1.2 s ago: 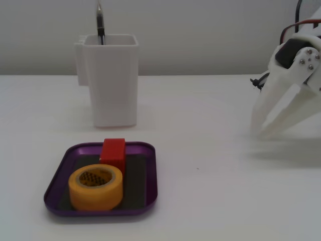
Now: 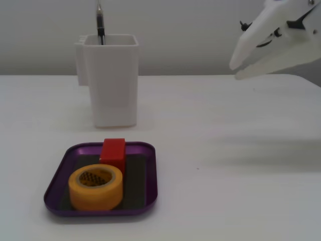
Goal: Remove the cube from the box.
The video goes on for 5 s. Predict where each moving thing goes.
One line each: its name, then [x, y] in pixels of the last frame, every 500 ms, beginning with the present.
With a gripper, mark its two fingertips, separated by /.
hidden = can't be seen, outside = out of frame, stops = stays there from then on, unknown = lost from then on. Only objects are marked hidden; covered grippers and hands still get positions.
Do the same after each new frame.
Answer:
red cube: [113, 157] [113, 157] [113, 157] [113, 155] [113, 146] [138, 121] [199, 73] [235, 141] [208, 159] [204, 160] [200, 161]
white robot gripper: [232, 68]/[237, 77] [184, 97]/[203, 106] [135, 127]/[169, 134] [97, 150]/[140, 157] [96, 146]/[132, 153] [120, 125]/[151, 132] [181, 76]/[211, 84] [217, 142]/[246, 144] [207, 144]/[242, 154] [220, 134]/[243, 144] [233, 125]/[245, 134]

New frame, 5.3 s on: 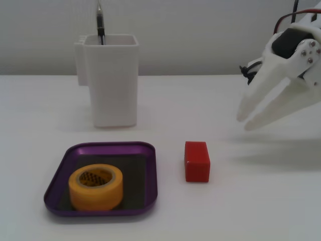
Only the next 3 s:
white robot gripper: [240, 119]/[246, 129] [246, 124]/[252, 132] [251, 128]/[257, 136] stops

